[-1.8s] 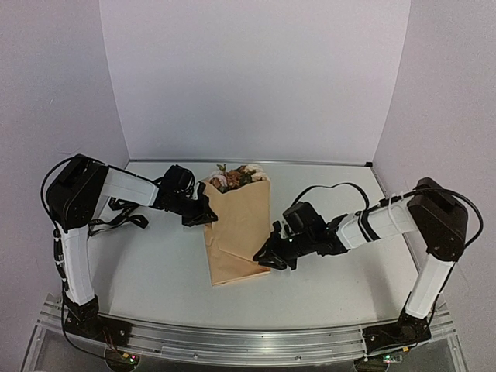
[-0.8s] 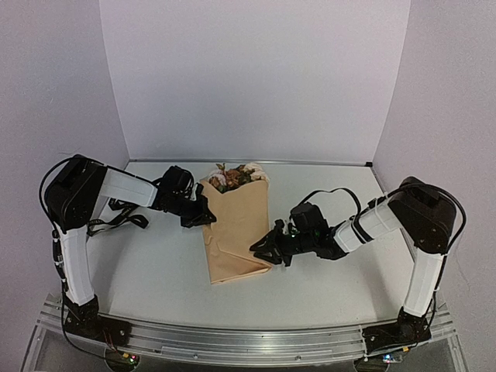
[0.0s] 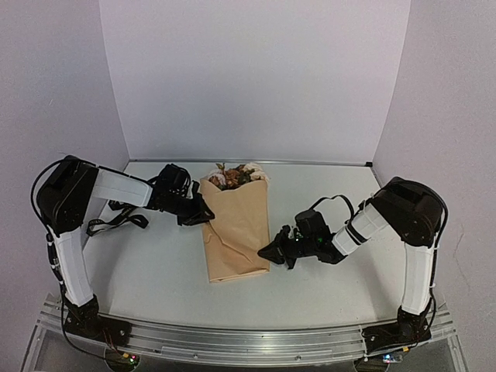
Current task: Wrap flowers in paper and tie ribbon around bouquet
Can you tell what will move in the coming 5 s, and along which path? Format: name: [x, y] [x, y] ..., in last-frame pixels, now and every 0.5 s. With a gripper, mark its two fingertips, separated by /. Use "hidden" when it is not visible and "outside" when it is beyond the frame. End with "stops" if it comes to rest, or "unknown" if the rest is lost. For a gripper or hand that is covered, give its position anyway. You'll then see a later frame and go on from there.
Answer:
left gripper: [215, 216]/[213, 219] [217, 227]/[216, 229] [220, 237]/[218, 240] [222, 248]/[221, 251] [222, 248]/[221, 251] [222, 248]/[220, 251] [221, 249]/[219, 252] [220, 246]/[218, 249] [218, 239]/[216, 243] [215, 241]/[212, 245] [210, 249]/[207, 254]
right gripper: [257, 253]/[260, 256] [257, 249]/[259, 253] [257, 246]/[259, 250] [257, 243]/[258, 246] [259, 222]/[262, 226] [262, 204]/[264, 207] [267, 192]/[270, 198] [255, 205]/[260, 211] [245, 235]/[250, 241] [243, 250]/[248, 255] [243, 253]/[247, 257]

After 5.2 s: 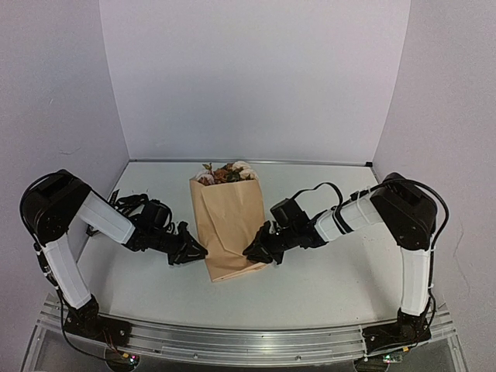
left gripper: [208, 253]/[205, 257] [209, 245]/[206, 250] [209, 237]/[207, 243] [209, 229]/[206, 234] [203, 214]/[200, 220] [197, 199]/[195, 205] [191, 184]/[188, 190] [195, 181]/[191, 188] [215, 198]/[208, 205] [208, 214]/[206, 216] [208, 214]/[206, 216]
right gripper: [243, 253]/[246, 258] [242, 253]/[246, 258] [242, 253]/[246, 258] [242, 253]/[246, 258] [242, 253]/[246, 258] [242, 253]/[246, 258] [241, 253]/[246, 258] [242, 246]/[248, 251] [243, 230]/[255, 236] [245, 238]/[259, 243] [253, 263]/[259, 264]

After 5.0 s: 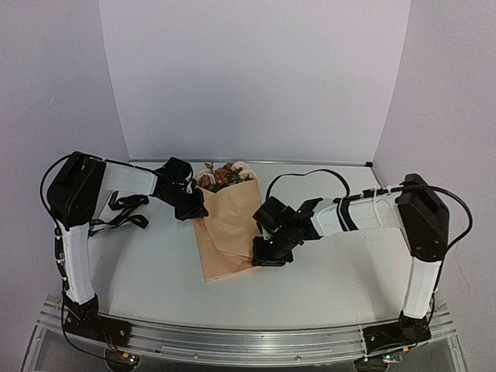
left gripper: [208, 214]/[206, 216] [208, 214]/[206, 216] [208, 213]/[204, 216] [206, 212]/[197, 218] [211, 235]/[204, 241] [216, 258]/[212, 263] [220, 276]/[218, 280] [218, 273]/[216, 276] [216, 275]/[214, 278] [207, 253]/[203, 257] [198, 238]/[193, 243]
right gripper: [253, 263]/[259, 264] [251, 258]/[257, 260] [244, 270]/[248, 272] [245, 273]/[249, 275] [243, 273]/[247, 275] [242, 273]/[246, 276] [241, 273]/[245, 276] [240, 275]/[244, 278] [238, 271]/[244, 274] [260, 238]/[270, 243] [272, 222]/[285, 228]

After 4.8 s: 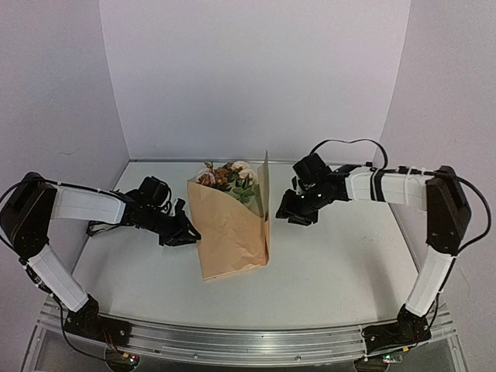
bunch of flowers: [227, 195] [227, 195] [229, 193] [231, 191] [230, 191] [230, 191] [230, 191] [228, 191] [226, 190] [227, 191] [238, 198]
left gripper: [201, 237]/[196, 242] [191, 241]/[187, 245] [198, 232]/[193, 235] [206, 221]/[200, 225] [209, 204]/[201, 211] [213, 207]/[208, 212] [210, 212]/[206, 215] [207, 219]/[204, 223] [206, 224]/[203, 227] stops
right gripper: [276, 216]/[288, 222] [263, 233]/[278, 241] [256, 238]/[270, 245] [249, 243]/[263, 248] [248, 244]/[261, 249] [246, 244]/[260, 249] [243, 236]/[252, 241] [244, 239]/[249, 243] [249, 234]/[251, 237] [249, 228]/[252, 231] [241, 248]/[243, 252]

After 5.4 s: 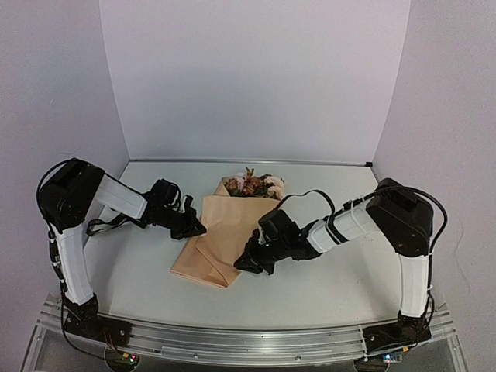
bunch of flowers: [246, 203] [247, 204] [248, 204] [248, 203] [242, 200] [236, 197] stops
left gripper: [207, 230]/[204, 233] [207, 230]/[204, 233] [208, 230]/[205, 233] [208, 230]/[205, 233] [208, 231]/[205, 234] [208, 231]/[205, 234] [208, 231]/[205, 234] [208, 231]/[205, 234] [208, 231]/[205, 234] [210, 230]/[203, 235] [205, 215]/[195, 221]
right gripper: [234, 265]/[236, 268] [223, 282]/[226, 286] [231, 266]/[234, 270] [241, 250]/[244, 254] [253, 229]/[255, 232] [266, 207]/[267, 211] [266, 184]/[268, 191] [253, 199]/[256, 202] [262, 199]/[265, 202] [262, 184]/[265, 189] [252, 198]/[257, 203]

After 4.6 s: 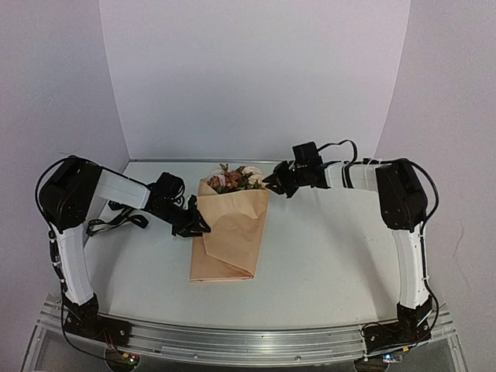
brown wrapping paper: [229, 232] [227, 232] [233, 229] [239, 226] [247, 221] [263, 207] stops
bunch of flowers: [234, 196] [234, 196] [238, 194] [241, 192] [248, 188] [263, 178] stops
black ribbon: [121, 214] [121, 214] [121, 214] [121, 214] [121, 214] [121, 214] [121, 214] [121, 214] [121, 214] [136, 216] [152, 218]
left gripper: [211, 230]/[202, 235] [204, 211]/[193, 218] [211, 216]/[200, 222] [219, 221]/[206, 227] [229, 222]/[215, 227] [246, 206]/[232, 211] [234, 202]/[219, 209] [192, 190]/[175, 201] [153, 207]/[129, 223] [163, 206]/[148, 217] [176, 204]/[171, 209]
right gripper: [262, 181]/[265, 186] [250, 202]/[255, 208] [247, 213]/[254, 218] [245, 223]/[253, 228] [247, 230]/[257, 235] [268, 222]/[277, 227] [265, 213]/[277, 219] [270, 204]/[286, 211] [275, 202]/[294, 209] [279, 205]/[298, 212] [283, 209]/[302, 215]

